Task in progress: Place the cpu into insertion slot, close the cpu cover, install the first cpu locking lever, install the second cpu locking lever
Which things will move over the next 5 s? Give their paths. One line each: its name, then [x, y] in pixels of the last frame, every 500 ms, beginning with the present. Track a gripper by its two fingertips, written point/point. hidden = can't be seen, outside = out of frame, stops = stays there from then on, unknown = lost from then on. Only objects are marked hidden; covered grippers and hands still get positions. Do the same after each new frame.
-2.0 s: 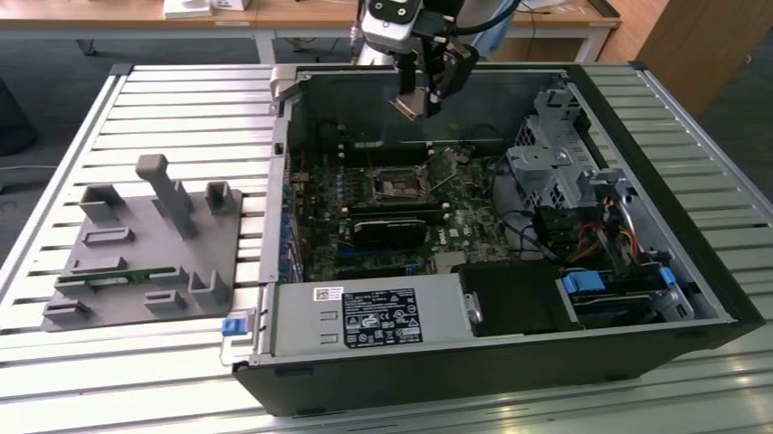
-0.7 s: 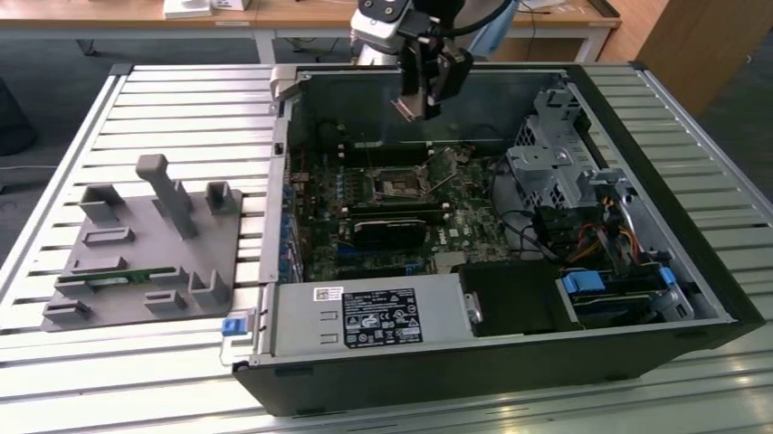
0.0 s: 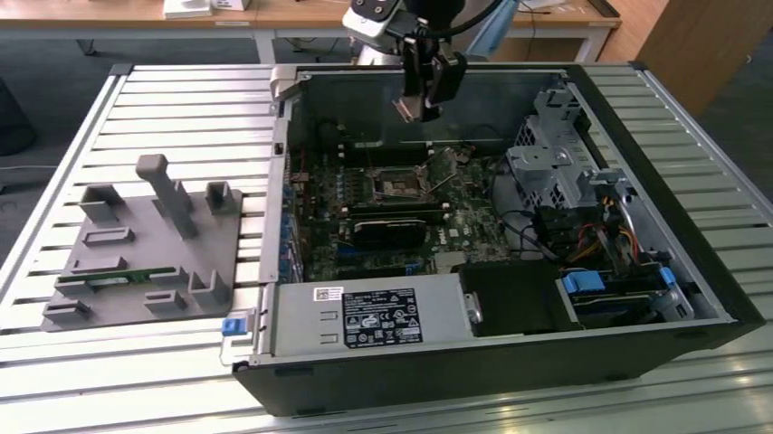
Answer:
square silver CPU: [413, 107] [413, 110] [413, 111] [412, 113] [412, 114] [412, 115] [412, 117] [412, 118] stops
gripper: [427, 126]/[413, 105] [426, 128]/[414, 106] [425, 130]/[415, 108] [424, 132]/[414, 110] [423, 134]/[414, 111] [423, 135]/[414, 113] [423, 136]/[414, 114] stops

